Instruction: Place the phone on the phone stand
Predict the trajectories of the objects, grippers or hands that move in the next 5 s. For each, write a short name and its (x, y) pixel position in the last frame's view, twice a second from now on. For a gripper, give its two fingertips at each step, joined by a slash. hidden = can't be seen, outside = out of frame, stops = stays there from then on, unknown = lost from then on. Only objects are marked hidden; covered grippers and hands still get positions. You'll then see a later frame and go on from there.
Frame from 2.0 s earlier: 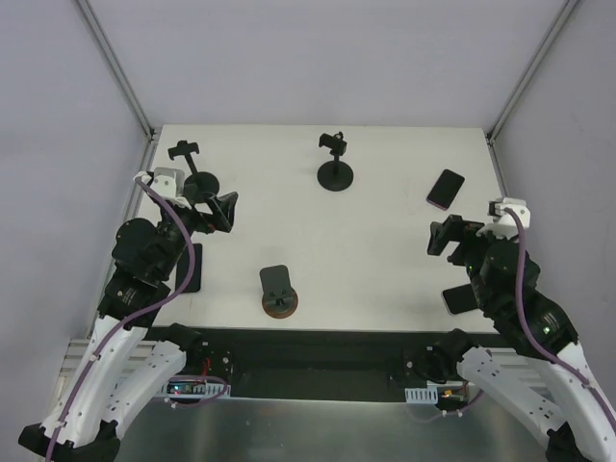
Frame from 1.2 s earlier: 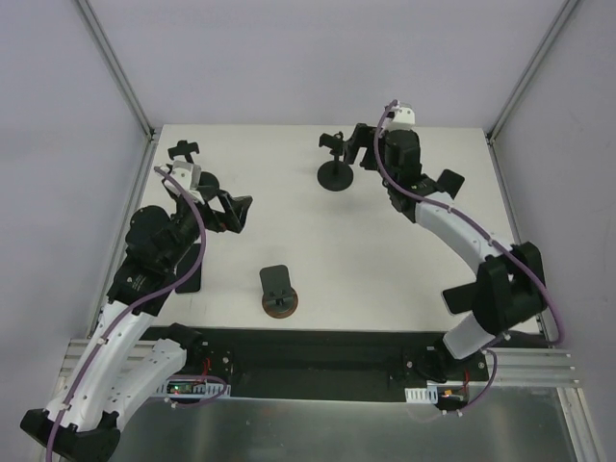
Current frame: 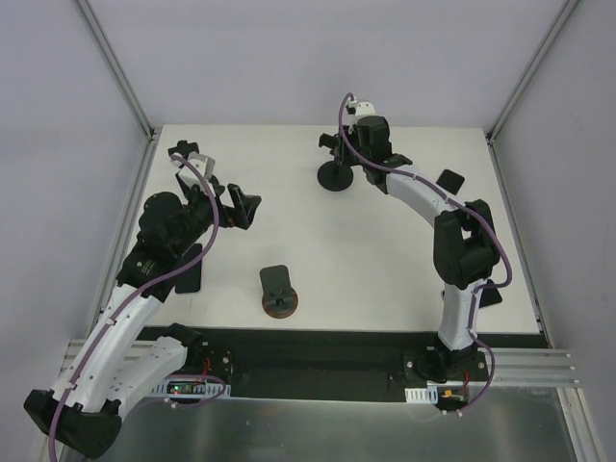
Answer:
black round-base clamp phone stand: (335, 164) (336, 183) (321, 213) stops
robot's left gripper: (225, 186)/(259, 195) (240, 191)/(271, 201) (259, 196)/(285, 207) (262, 198)/(287, 209) (258, 196)/(285, 207) (253, 195)/(281, 206) (257, 198)/(284, 208) (260, 201)/(287, 209) stops
robot's right gripper: (336, 151)/(344, 150) (339, 172)/(345, 169) (328, 201)/(332, 196) (325, 199)/(345, 183) (351, 163)/(384, 154) (410, 161)/(440, 176) (421, 162)/(447, 177) (437, 193)/(463, 206) (431, 190)/(455, 206) stops

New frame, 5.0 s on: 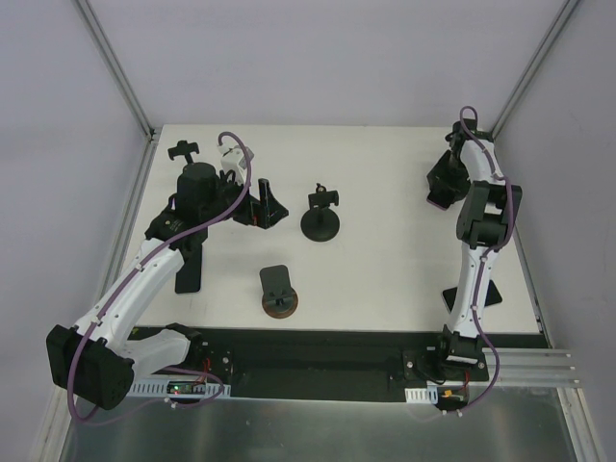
black phone with purple edge: (446, 189) (434, 207) (432, 207) (432, 207) (386, 188) (333, 167) (333, 167) (333, 167) (333, 167) (340, 173) (353, 180)
robot's left gripper: (262, 202)/(288, 210) (263, 202)/(288, 210) (263, 202)/(288, 210) (263, 202)/(289, 210) (263, 202)/(289, 210) (263, 202)/(289, 210) (267, 177)/(284, 170) (297, 154)/(298, 153) (314, 158)/(315, 158) (332, 178)/(333, 178) (320, 191)/(323, 189)
robot's right gripper: (434, 190)/(453, 202) (421, 207)/(443, 219) (415, 204)/(442, 218) (421, 204)/(443, 216) (429, 203)/(429, 203) (409, 197)/(411, 198) (387, 178)/(395, 183) (378, 171)/(386, 179) (375, 169)/(383, 177) (374, 176)/(394, 192) (360, 164)/(386, 169)

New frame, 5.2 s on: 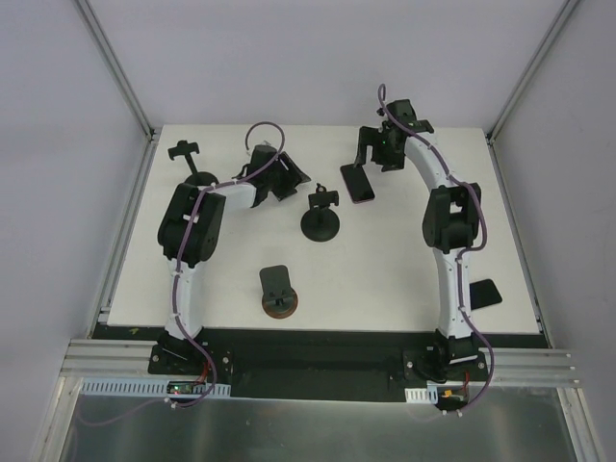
black phone with purple edge: (357, 183) (357, 183) (358, 183) (361, 188) (366, 197) (366, 197) (366, 198) (370, 201) (381, 192) (388, 179) (389, 172)
robot's left gripper: (300, 189)/(311, 179) (294, 181)/(314, 169) (287, 183)/(309, 171) (282, 179)/(304, 168) (279, 176)/(302, 166) (279, 176)/(301, 166) (273, 173)/(296, 164) (275, 172)/(300, 168) (326, 191)/(352, 200) (347, 201)/(378, 217) (364, 187)/(386, 196)
robot's right gripper: (356, 166)/(382, 170) (343, 180)/(370, 181) (346, 188)/(373, 185) (355, 197)/(377, 194) (351, 197)/(379, 192) (356, 200)/(378, 196) (358, 199)/(378, 196) (358, 201)/(379, 200) (374, 192)/(393, 198) (383, 172)/(398, 184) (384, 165)/(395, 178)

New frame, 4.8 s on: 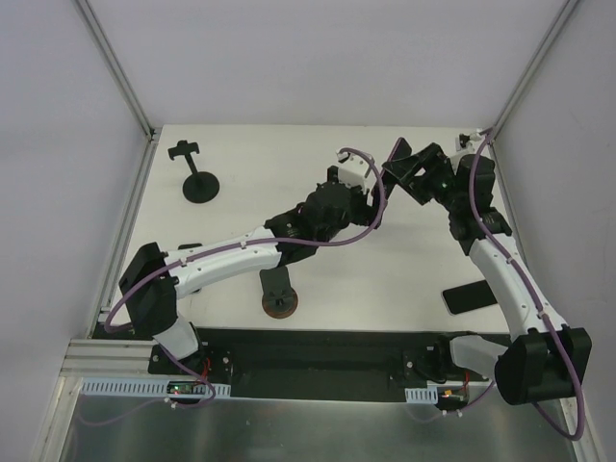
black phone with purple edge: (390, 172) (386, 170) (327, 174) (310, 222) (314, 245) (315, 235) (307, 202) (312, 191) (304, 191) (279, 201) (284, 219)
robot's left gripper: (359, 189)/(387, 201) (375, 185)/(381, 188) (330, 193)/(332, 194) (295, 243)/(297, 245) (298, 252)/(299, 254) (298, 245)/(300, 248) (258, 207)/(280, 216) (282, 186)/(293, 192) (295, 173)/(296, 174) (262, 191)/(263, 191) (276, 203)/(277, 204)
robot's right gripper: (385, 165)/(397, 178) (379, 164)/(388, 177) (362, 163)/(375, 164) (327, 224)/(326, 201) (308, 240)/(303, 228) (308, 232)/(308, 231) (306, 189)/(306, 189) (311, 177)/(311, 177) (320, 175)/(319, 175) (304, 179)/(307, 172) (323, 208)/(340, 180)

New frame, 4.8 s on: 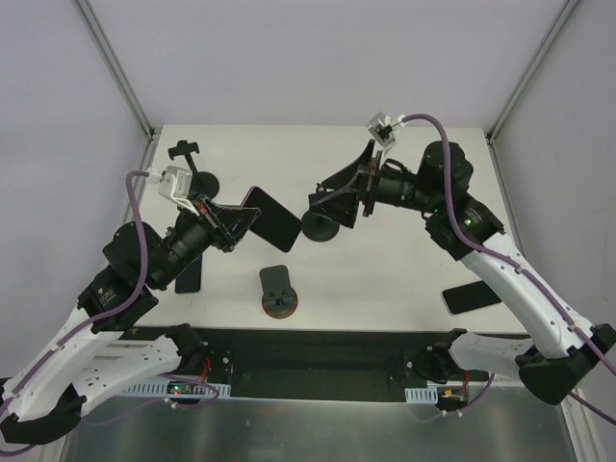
black phone with purple edge: (270, 219) (304, 219) (308, 225) (315, 227) (319, 230) (319, 233) (321, 234) (289, 225) (262, 231) (265, 232) (277, 223)
robot's left gripper: (258, 207)/(260, 207) (298, 204)/(299, 205) (301, 207)/(303, 208) (310, 206)/(311, 207) (319, 219)/(319, 220) (313, 217)/(316, 226) (323, 221)/(323, 224) (298, 208)/(299, 210) (251, 220)/(253, 220) (263, 220)/(264, 221) (272, 212)/(274, 213)
robot's right gripper: (310, 205)/(323, 182) (326, 228)/(340, 194) (319, 241)/(332, 206) (327, 238)/(340, 202) (311, 243)/(311, 236) (308, 242)/(307, 240) (311, 245)/(311, 243) (310, 228)/(321, 198) (341, 195)/(357, 191) (333, 194)/(345, 190) (331, 196)/(340, 193)

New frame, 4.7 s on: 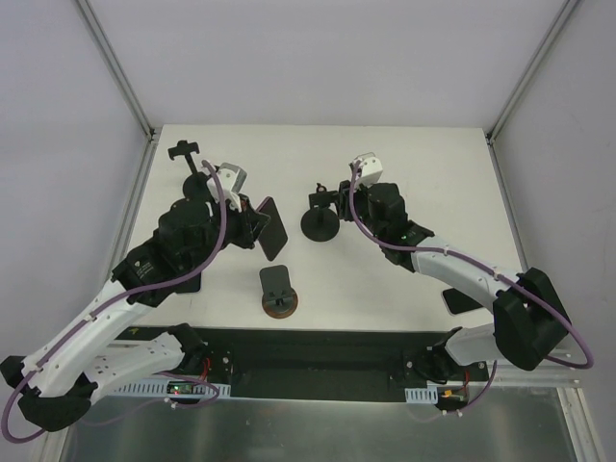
black phone with purple edge: (270, 229) (282, 218) (293, 208) (313, 206) (328, 217) (330, 215) (325, 217) (323, 214) (315, 210) (305, 205) (299, 202)
black round-base clamp phone stand: (321, 215) (319, 216) (318, 217) (314, 220) (309, 224) (307, 225) (307, 226) (307, 226) (306, 223) (301, 218) (295, 216)
robot's left gripper: (267, 215)/(269, 215) (278, 208)/(280, 209) (291, 202)/(292, 202) (316, 198)/(317, 200) (335, 213)/(335, 215) (334, 203)/(334, 204) (328, 206)/(328, 207) (326, 202)/(326, 203) (320, 194)/(320, 196) (312, 189)/(313, 191) (280, 169)/(282, 170)
robot's right gripper: (333, 195)/(343, 192) (331, 197)/(337, 195) (332, 196)/(336, 195) (324, 199)/(327, 196) (316, 201)/(318, 198) (316, 201)/(317, 198) (316, 200)/(317, 198) (316, 200)/(317, 198) (317, 197)/(318, 195) (327, 199)/(329, 198) (310, 220)/(330, 214)

